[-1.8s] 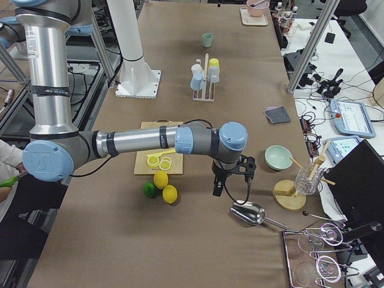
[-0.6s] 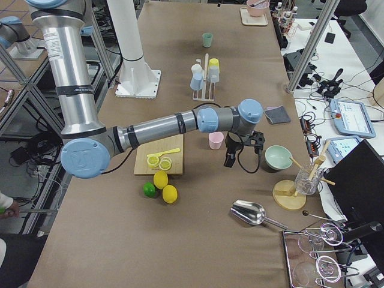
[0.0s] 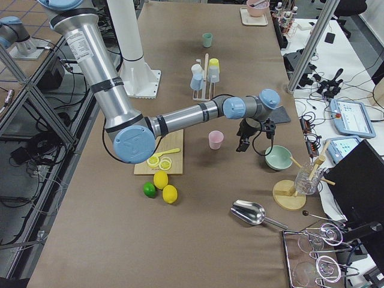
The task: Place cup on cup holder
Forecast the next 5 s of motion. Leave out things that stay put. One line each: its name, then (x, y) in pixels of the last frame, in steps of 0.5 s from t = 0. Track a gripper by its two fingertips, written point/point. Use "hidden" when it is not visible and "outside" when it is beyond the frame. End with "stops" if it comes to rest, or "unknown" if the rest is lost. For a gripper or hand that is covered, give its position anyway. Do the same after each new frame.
pink cup: (216, 140) (216, 140) (216, 140) (216, 140) (216, 140) (216, 140) (216, 140) (216, 140) (216, 140) (218, 139) (222, 135)
robot's left gripper: outside outside outside outside outside/(248, 6) (240, 11)/(242, 18) (232, 21)/(234, 28) (222, 30)/(223, 37) (215, 31)/(215, 39) (212, 33)/(212, 41) (210, 35)/(209, 43)
robot's right gripper: (238, 136)/(237, 151) (240, 133)/(240, 147) (233, 135)/(234, 148) (227, 134)/(228, 148) (224, 136)/(226, 150) (223, 135)/(224, 149) (220, 134)/(221, 147) (218, 135)/(219, 148) (215, 136)/(216, 149) (213, 139)/(213, 149) (220, 134)/(222, 145)

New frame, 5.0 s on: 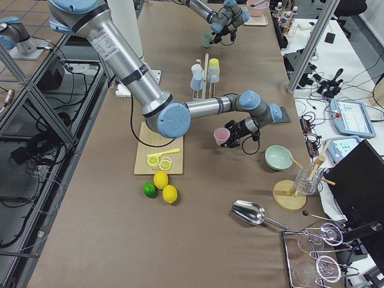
pink cup: (222, 136) (229, 121) (237, 107) (243, 94) (245, 92) (246, 90) (242, 85) (238, 79) (232, 75) (225, 71) (218, 68)
green cup: (208, 40) (207, 39) (205, 38) (207, 37) (219, 31) (232, 25) (242, 19) (252, 12) (253, 10) (250, 9) (246, 8)
robot's left gripper: (210, 35)/(209, 43) (205, 36)/(204, 43) (203, 37)/(202, 43) (205, 36)/(204, 42) (218, 31)/(218, 36) (232, 25)/(233, 29) (243, 22)/(244, 25) (253, 13)/(254, 16) (262, 4)/(263, 5) outside (256, 1)/outside
robot's right gripper: (219, 135)/(221, 146) (232, 116)/(235, 128) (242, 100)/(244, 112) (243, 86)/(248, 97) (242, 82)/(251, 88) (240, 87)/(251, 89) (234, 83)/(247, 82) (230, 78)/(242, 76) (228, 68)/(239, 66) (218, 65)/(229, 62) (209, 64)/(220, 61)

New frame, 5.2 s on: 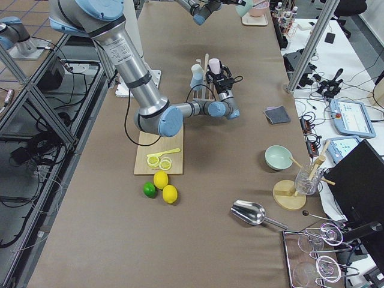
pink cup: (215, 66) (216, 66) (217, 66) (215, 76) (213, 81) stops
green cup: (244, 8) (229, 23) (215, 38) (208, 46) (206, 50) (205, 52) (203, 55) (202, 60) stops
robot's left gripper: (249, 7)/(245, 5) (234, 25)/(230, 25) (219, 39)/(215, 39) (212, 45)/(208, 45) (212, 49)/(207, 50) (210, 51)/(206, 51) (210, 53)/(206, 54) (211, 50)/(205, 51) (214, 47)/(208, 48) (227, 36)/(221, 38) (242, 23)/(238, 28)
robot's right gripper: (208, 65)/(219, 61) (209, 65)/(220, 62) (211, 64)/(222, 61) (211, 65)/(224, 62) (216, 64)/(231, 61) (233, 64)/(248, 64) (255, 65)/(265, 72) (260, 71)/(260, 84) (252, 75)/(248, 90) (241, 81)/(236, 97) (224, 101)/(225, 117)

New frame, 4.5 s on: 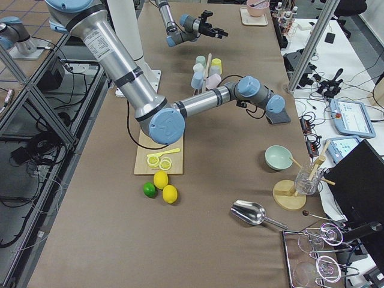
robot's left gripper: (229, 34)/(223, 37) (243, 23)/(239, 27) (246, 21)/(244, 27) (240, 18)/(240, 25) (233, 12)/(231, 19) (225, 3)/(223, 10) outside/(216, 3) outside/(211, 2) outside/(209, 1) outside/(210, 4) outside/(210, 5)
robot's right gripper: (239, 82)/(235, 98) (223, 103)/(224, 119) (220, 127)/(226, 142) (227, 149)/(232, 166) (229, 168)/(229, 187) (230, 175)/(228, 195) (230, 174)/(228, 194) (230, 175)/(228, 195) (228, 177)/(225, 197) stops

